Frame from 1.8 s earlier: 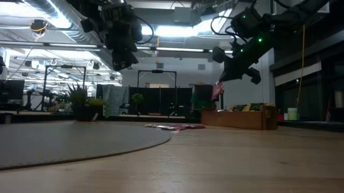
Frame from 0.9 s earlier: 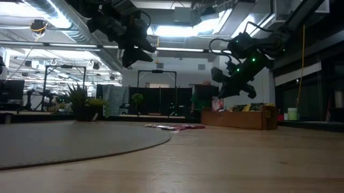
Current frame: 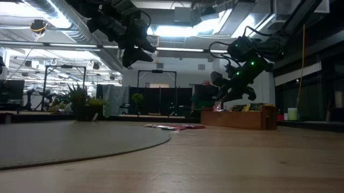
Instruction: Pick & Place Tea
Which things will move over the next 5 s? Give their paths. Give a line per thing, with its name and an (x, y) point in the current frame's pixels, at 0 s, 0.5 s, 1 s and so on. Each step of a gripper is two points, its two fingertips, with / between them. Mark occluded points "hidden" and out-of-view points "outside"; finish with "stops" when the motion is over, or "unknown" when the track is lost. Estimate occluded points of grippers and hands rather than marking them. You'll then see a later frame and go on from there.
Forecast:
robot's left gripper: (152, 60)/(154, 52) (152, 60)/(154, 52) (152, 62)/(154, 54) (152, 62)/(154, 54) (152, 62)/(154, 54) (152, 62)/(154, 54) (152, 62)/(154, 54) (152, 63)/(154, 55) (152, 64)/(154, 57) stops
robot's right gripper: (216, 100)/(221, 102) (216, 100)/(217, 100) (215, 95)/(215, 95) (215, 93)/(215, 93) (220, 95)/(220, 95) (219, 94)/(222, 96) (214, 95)/(217, 98) (212, 78)/(216, 80) (218, 80)/(225, 85) (220, 97)/(227, 100) (219, 100)/(226, 104)

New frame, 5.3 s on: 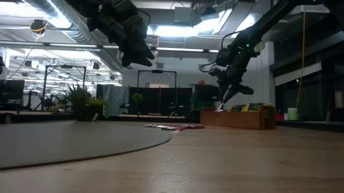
red tea packet: (193, 127) (193, 127) (193, 127) (193, 127) (193, 127) (193, 127) (193, 127) (193, 127) (191, 126) (179, 125) (174, 123)
red tea packet: (171, 128) (171, 128) (171, 128) (171, 128) (171, 128) (171, 128) (171, 128) (171, 128) (171, 128) (166, 127) (163, 127)
robot's left gripper: (151, 65)/(154, 59) (151, 65)/(154, 59) (151, 65)/(154, 59) (151, 65)/(154, 59) (151, 65)/(154, 59) (153, 67)/(156, 60) (158, 84)/(162, 79) (162, 100)/(167, 93) (164, 107)/(170, 101) (161, 120)/(168, 115) (165, 124)/(172, 117)
robot's right gripper: (220, 100)/(224, 103) (221, 101)/(222, 101) (222, 94)/(222, 94) (222, 101)/(222, 101) (219, 102)/(222, 103) (216, 83)/(221, 85) (206, 73)/(211, 78) (205, 91)/(206, 91) (193, 115)/(194, 116) (194, 133)/(194, 133) (189, 130)/(189, 130)

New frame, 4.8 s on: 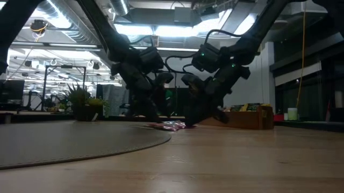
red tea packet: (174, 125) (173, 120) (171, 114) (170, 108) (172, 100) (178, 96) (179, 95) (181, 95) (190, 94) (203, 94) (208, 102)
robot's left gripper: (162, 123)/(169, 116) (166, 123)/(170, 118) (166, 118)/(166, 118) (157, 100)/(157, 100) (163, 91)/(163, 91) (168, 86)/(168, 86) (168, 84)/(168, 84) (169, 83)/(169, 83) (166, 87)/(167, 85) (164, 88)/(166, 84) (168, 86)/(169, 82)
robot's right gripper: (191, 132)/(191, 132) (189, 130)/(189, 130) (181, 119)/(183, 121) (178, 69)/(179, 76) (183, 73)/(183, 79) (185, 75)/(185, 81) (185, 80)/(186, 84) (184, 80)/(184, 80) (197, 88)/(197, 88) (217, 85)/(217, 85) (219, 94)/(219, 94)

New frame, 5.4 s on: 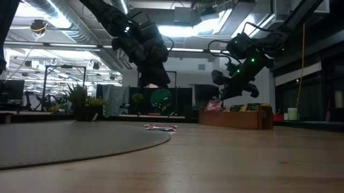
red tea packet: (161, 128) (161, 128) (161, 128) (161, 128) (161, 128) (161, 128) (161, 127) (163, 127) (166, 127) (168, 127) (170, 128)
robot's left gripper: (167, 86)/(169, 82) (167, 87)/(169, 82) (167, 87)/(169, 82) (164, 88)/(166, 84) (159, 93)/(160, 89) (156, 106)/(157, 104) (156, 111)/(156, 111) (155, 126)/(155, 126) (154, 128)/(154, 128) (153, 128)/(153, 128) (157, 125)/(157, 125)
robot's right gripper: (221, 99)/(222, 99) (222, 100)/(223, 101) (218, 100)/(221, 101) (215, 100)/(221, 102) (213, 82)/(218, 84) (201, 52)/(204, 59) (197, 48)/(200, 58) (194, 68)/(200, 78) (190, 105)/(198, 114) (183, 117)/(190, 126) (182, 117)/(189, 126)

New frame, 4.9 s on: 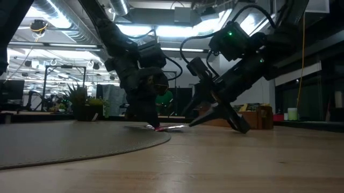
red tea packet: (170, 128) (170, 128) (160, 128) (157, 128) (161, 128) (164, 128) (167, 128) (166, 128) (166, 128) (170, 128) (168, 118)
yellowish foil tea packet: (157, 127) (157, 127) (157, 127) (157, 127) (159, 127) (161, 127) (163, 128) (165, 128) (166, 128) (168, 128) (169, 127)
robot's left gripper: (157, 125)/(157, 125) (158, 125)/(158, 125) (164, 120)/(164, 120) (157, 114)/(157, 114) (152, 110)/(152, 110) (149, 125)/(149, 125) (156, 128)/(156, 128) (161, 125)/(161, 125) (164, 124)/(164, 124) (161, 127)/(162, 127) (156, 94)/(156, 94)
robot's right gripper: (182, 117)/(189, 126) (184, 119)/(191, 128) (169, 124)/(177, 133) (167, 125)/(175, 134) (164, 103)/(170, 110) (167, 106)/(172, 110) (180, 119)/(188, 125) (173, 123)/(188, 134) (173, 126)/(181, 133) (180, 132)/(181, 133) (180, 118)/(180, 118)

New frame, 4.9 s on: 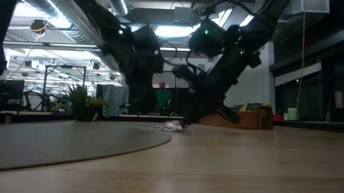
red tea packet: (171, 126) (159, 88) (154, 72) (146, 61) (149, 62) (150, 64) (150, 42) (152, 24) (154, 20) (154, 25) (151, 45)
robot's left gripper: (157, 106)/(157, 106) (149, 68)/(150, 60) (149, 70)/(148, 54) (145, 71)/(145, 56) (146, 63)/(145, 59) (146, 63)/(146, 63) (146, 42)/(146, 43) (148, 24)/(148, 24) (150, 20)/(150, 20) (147, 20)/(146, 24) (140, 37)/(142, 32)
robot's right gripper: (182, 126)/(182, 126) (167, 82)/(167, 82) (159, 65)/(159, 65) (156, 59)/(156, 60) (157, 61)/(157, 62) (158, 53)/(161, 60) (150, 19)/(150, 31) (157, 9)/(155, 19) (156, 13)/(155, 16) (155, 22)/(155, 22) (155, 44)/(155, 44)

